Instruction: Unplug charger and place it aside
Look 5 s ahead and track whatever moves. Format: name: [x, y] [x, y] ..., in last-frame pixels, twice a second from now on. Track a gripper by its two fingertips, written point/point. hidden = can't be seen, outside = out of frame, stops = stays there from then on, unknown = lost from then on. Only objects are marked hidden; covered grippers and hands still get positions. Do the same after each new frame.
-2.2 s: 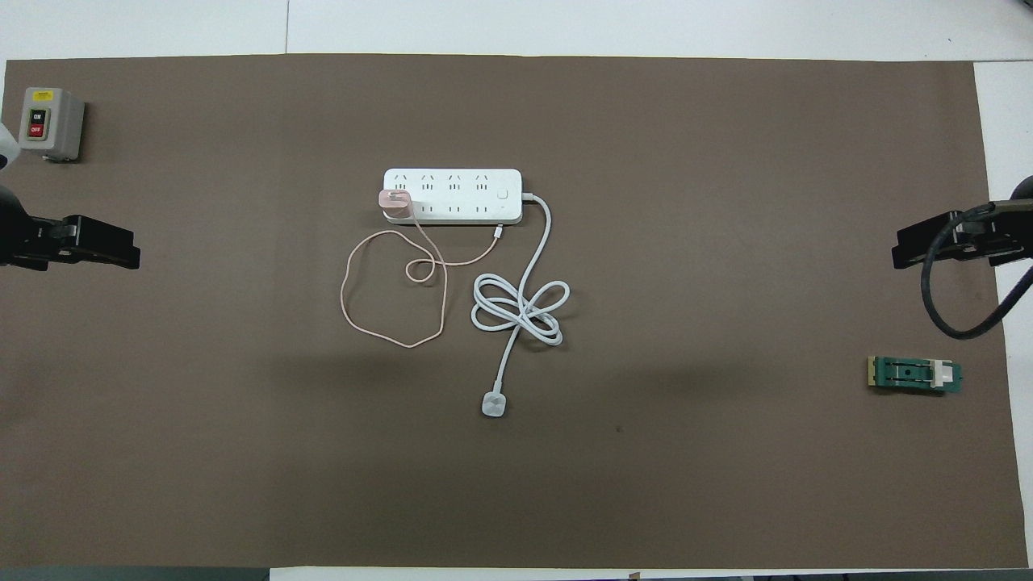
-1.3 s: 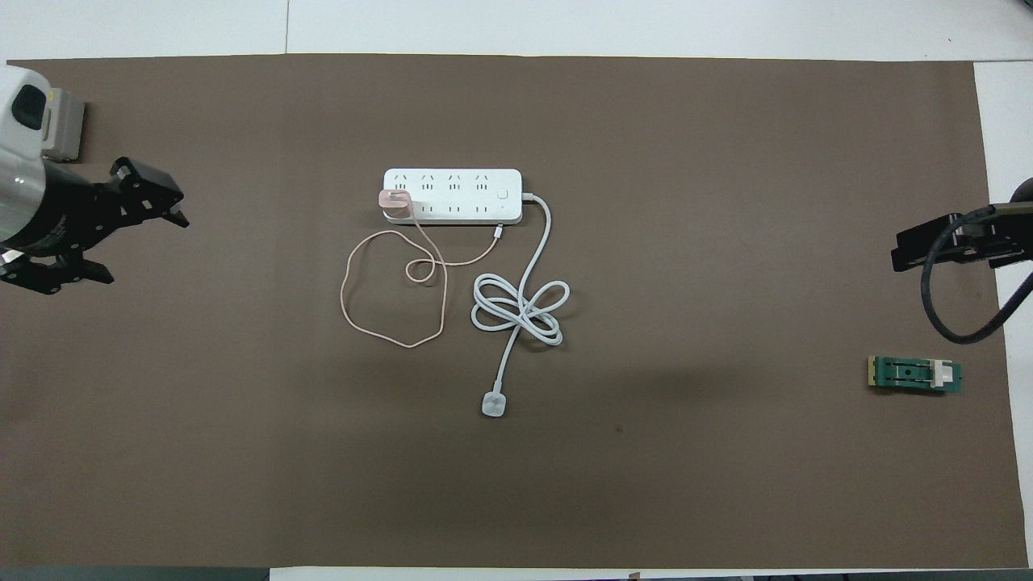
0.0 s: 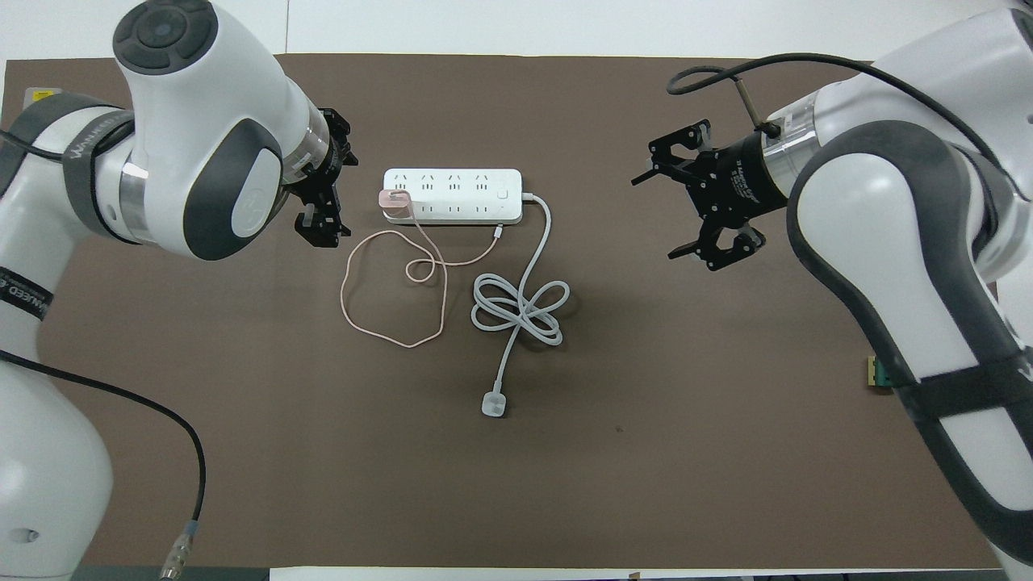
robot's left gripper: [356, 163]/[351, 227] [377, 163]/[373, 222] [390, 164]/[385, 221] [397, 167]/[393, 222] [397, 180]/[393, 228] [397, 198]/[396, 214] stops
robot's right gripper: [639, 244]/[615, 175] [552, 224]/[543, 163] [521, 218]/[515, 162] [492, 215]/[487, 161] [489, 216]/[484, 162] [488, 222]/[481, 170] [489, 226]/[478, 173] [497, 222]/[484, 169] stops

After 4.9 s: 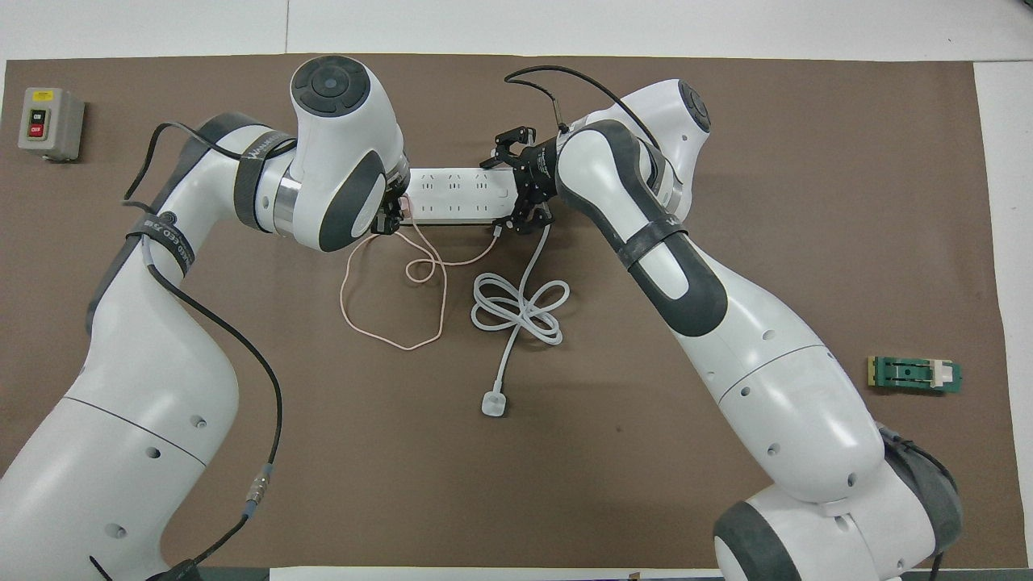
pink charger with cable: [394, 200] [394, 200] [394, 200] [387, 198] [363, 194] [328, 188] [261, 214] [181, 253] [176, 275] [199, 290] [229, 292]
robot's left gripper: [398, 197]/[396, 214] [398, 197]/[396, 214] [398, 197]/[396, 213] [397, 195]/[394, 212] [358, 188]/[353, 206] [268, 175]/[252, 190] [202, 194]/[181, 200] [204, 250]/[185, 253] [203, 293]/[187, 295] [232, 313]/[207, 316] [217, 313]/[171, 316]
robot's right gripper: [496, 220]/[484, 169] [496, 220]/[484, 169] [496, 219]/[484, 169] [496, 219]/[484, 169] [496, 219]/[484, 168] [496, 219]/[484, 168] [496, 218]/[487, 165] [509, 172]/[505, 113] [525, 160]/[519, 97] [586, 164]/[568, 98] [701, 164]/[657, 106]

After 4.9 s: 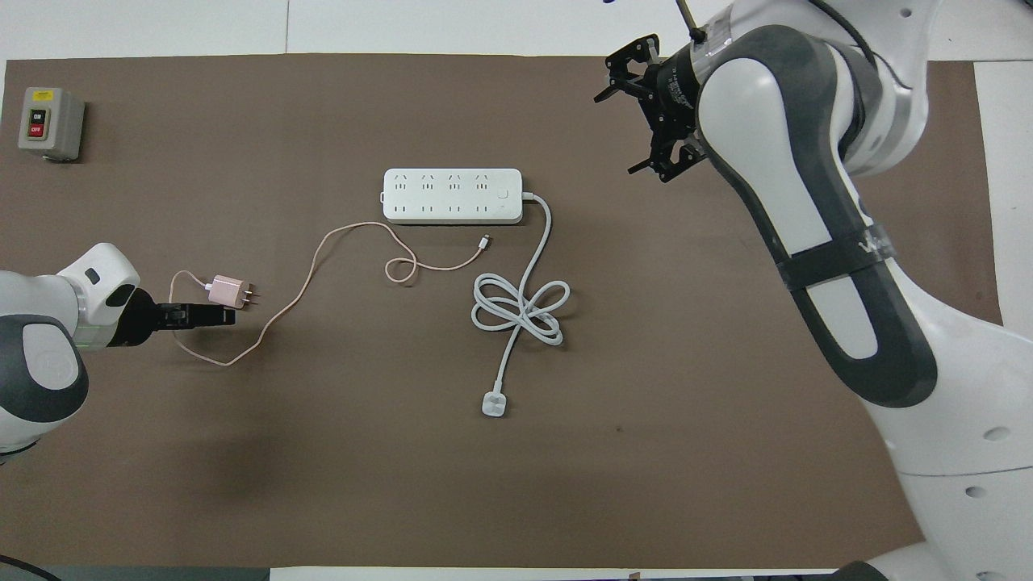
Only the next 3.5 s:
robot's left gripper: [223, 315]/[177, 318] [152, 300]/[99, 301] [38, 261]/outside [75, 243]/outside [78, 243]/outside [138, 263]/[46, 277] [170, 257]/[83, 262] [166, 259]/[79, 262]
robot's right gripper: [673, 164]/[635, 102] [793, 159]/[728, 126] [900, 137]/[820, 140] [977, 194]/[887, 205] [997, 262]/[909, 271] stops

